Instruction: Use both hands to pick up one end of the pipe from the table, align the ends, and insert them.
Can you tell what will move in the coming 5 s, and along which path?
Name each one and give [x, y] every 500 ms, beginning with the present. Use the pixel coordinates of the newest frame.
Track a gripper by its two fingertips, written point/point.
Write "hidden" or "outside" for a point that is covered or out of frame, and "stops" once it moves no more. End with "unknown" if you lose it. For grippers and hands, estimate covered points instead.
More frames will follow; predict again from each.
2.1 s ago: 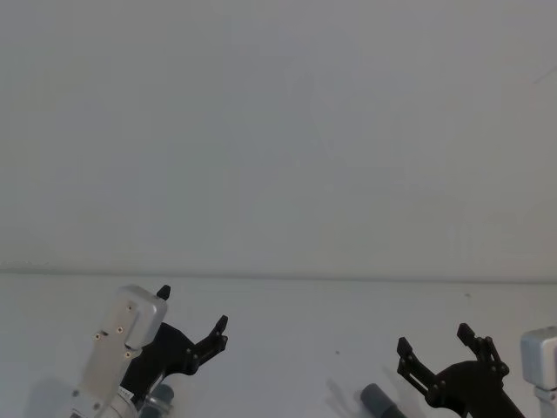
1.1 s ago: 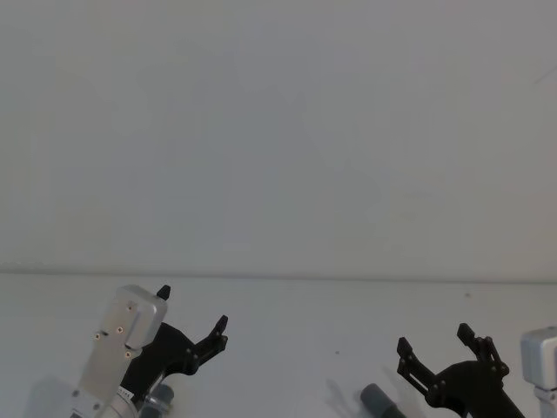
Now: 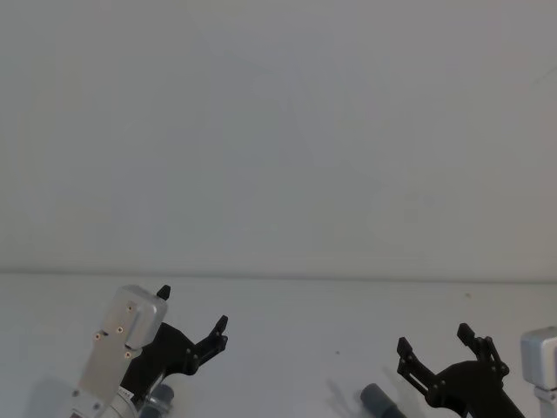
left gripper: [167, 286]/[225, 317] [167, 286]/[225, 317] [167, 286]/[225, 317] [162, 296]/[220, 325] [141, 327]/[202, 353] [119, 356]/[183, 378] [110, 378]/[176, 393] [110, 391]/[176, 402] [114, 395]/[179, 404] [118, 400]/[182, 406] [119, 401]/[183, 408]

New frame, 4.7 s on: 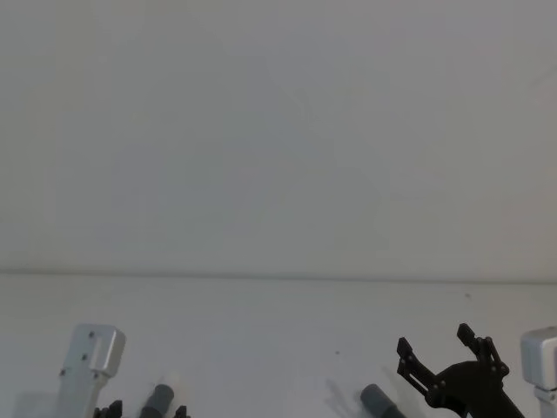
left gripper: [119, 401]/[184, 407] [119, 401]/[183, 408] [119, 400]/[181, 410] [118, 402]/[180, 412] [120, 404]/[175, 412] [124, 404]/[170, 411] [127, 405]/[167, 411] [131, 406]/[165, 411] stops
right gripper: [402, 339]/[462, 325] [402, 339]/[462, 325] [402, 339]/[462, 325] [402, 339]/[462, 325] [402, 339]/[462, 325] [402, 339]/[462, 325] [402, 339]/[462, 325] [402, 339]/[462, 325] [402, 339]/[462, 325] [398, 336]/[459, 321] [385, 344]/[445, 328]

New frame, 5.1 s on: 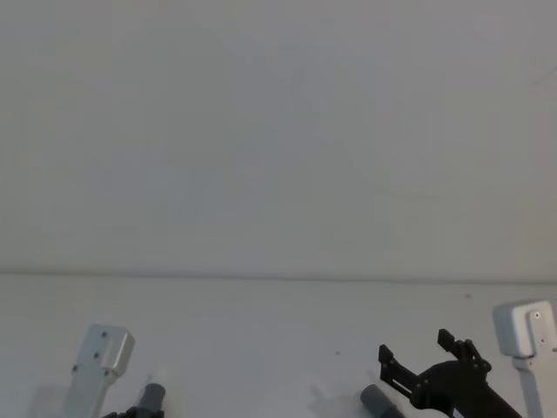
right gripper: [382, 346]/[442, 330] [384, 375]/[444, 361] [393, 400]/[453, 387] [390, 405]/[450, 390] [385, 414]/[445, 396] [375, 416]/[434, 407] [373, 416]/[432, 405] [375, 416]/[433, 408] [379, 416]/[428, 413] [386, 416]/[417, 416] [389, 416]/[413, 416]

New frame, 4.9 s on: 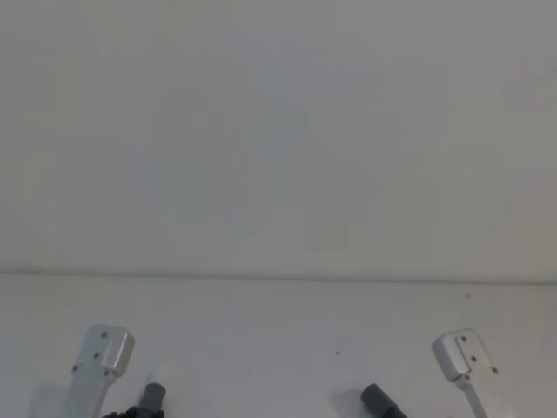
gray pipe end with white tip: [151, 400] [152, 400] [159, 382] [159, 369] [158, 358] [179, 368] [201, 378] [220, 391] [239, 403] [260, 413] [269, 415]
gray pipe socket end: [382, 404] [382, 405] [365, 406] [352, 410] [340, 414] hidden hidden hidden hidden hidden hidden
left gripper: [135, 407]/[162, 411] [136, 407]/[163, 411] [144, 383]/[170, 391] [146, 366]/[171, 379] [146, 351]/[171, 368] [168, 358]/[190, 379] [191, 366]/[210, 391] [210, 378]/[222, 404] [229, 391]/[235, 416] [239, 405]/[241, 416] [244, 409]/[245, 416]
right gripper: [389, 416]/[413, 416] [389, 416]/[413, 416] [378, 416]/[399, 416] [368, 416]/[388, 416] [359, 416]/[376, 416] outside outside outside outside outside outside

